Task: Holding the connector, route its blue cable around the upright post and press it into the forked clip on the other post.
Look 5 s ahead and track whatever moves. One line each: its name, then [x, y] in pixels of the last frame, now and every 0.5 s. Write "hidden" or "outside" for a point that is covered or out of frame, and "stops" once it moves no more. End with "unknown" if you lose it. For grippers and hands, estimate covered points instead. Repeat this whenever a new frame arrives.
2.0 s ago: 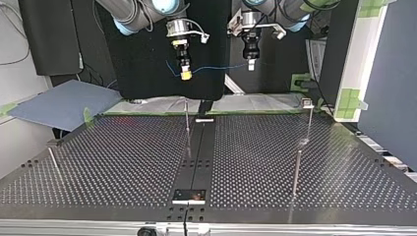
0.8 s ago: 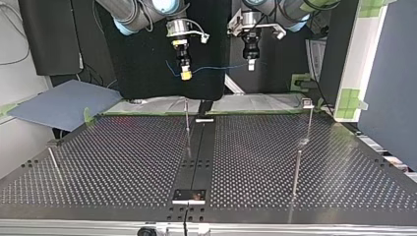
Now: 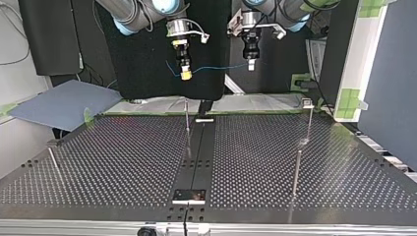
robot's left gripper: [251, 68] [251, 68] [251, 68] [251, 68] [251, 68] [251, 68] [251, 68] [251, 68] [251, 68] [252, 59] [252, 59]

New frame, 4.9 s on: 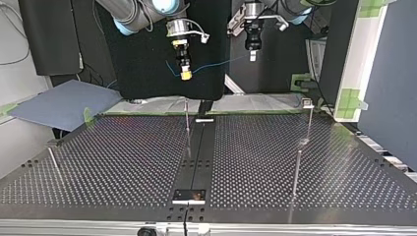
blue cable with connector: [212, 65] [216, 69] [218, 73] [220, 81] [226, 97] [231, 111] [236, 126] [249, 141] [259, 150] [264, 156] [269, 159]
robot's left gripper: [252, 59] [252, 59] [252, 60] [252, 80] [267, 94] [288, 109] [301, 124] [328, 137] [355, 156] [356, 171] [355, 182]
robot's right gripper: [186, 75] [193, 79] [196, 84] [193, 88] [190, 105] [189, 124] [182, 138] [158, 154] [174, 147] [182, 151] [194, 156]

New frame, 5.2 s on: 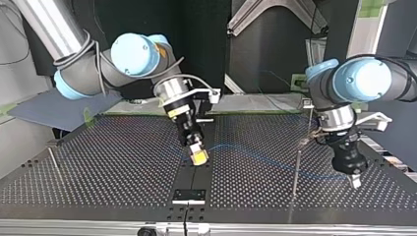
blue cable with connector: [272, 160] [270, 160] [268, 160] [265, 160] [261, 158] [260, 157] [259, 155] [257, 153] [254, 149] [250, 148] [249, 144]
robot's left gripper: [358, 184] [349, 184] [327, 176] [315, 172] [308, 169] [308, 167] [310, 168] [311, 165] [313, 164] [307, 172] [302, 168]
robot's right gripper: [200, 155] [203, 159] [205, 156] [206, 151] [204, 144] [203, 141] [203, 139] [200, 132] [193, 123] [183, 122] [182, 114]

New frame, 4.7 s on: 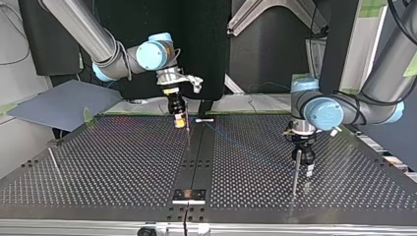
blue cable with connector: [249, 147] [248, 142] [248, 135] [245, 132] [242, 130] [241, 128] [244, 127] [245, 126] [246, 125] [247, 123] [251, 122]
robot's right gripper: [180, 121] [184, 109] [181, 98] [178, 90] [169, 90] [163, 89] [166, 84] [166, 83] [161, 91] [160, 91] [164, 84]

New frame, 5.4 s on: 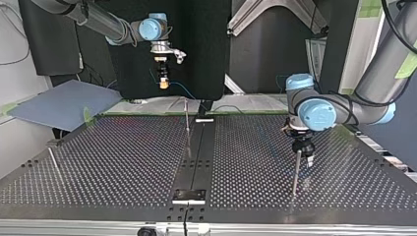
robot's left gripper: [305, 160] [306, 159] [310, 161] [304, 157] [308, 161] [335, 144] [377, 151] [397, 166] [365, 168] [342, 151] [335, 138]

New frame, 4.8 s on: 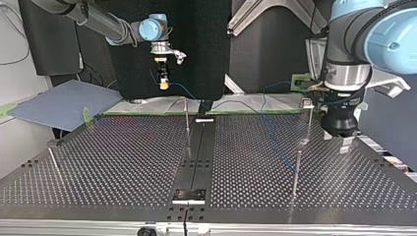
robot's left gripper: [338, 143] [331, 131] [332, 127] [331, 127] [315, 129] [292, 128] [286, 135] [278, 139] [280, 145] [285, 151] [284, 157]

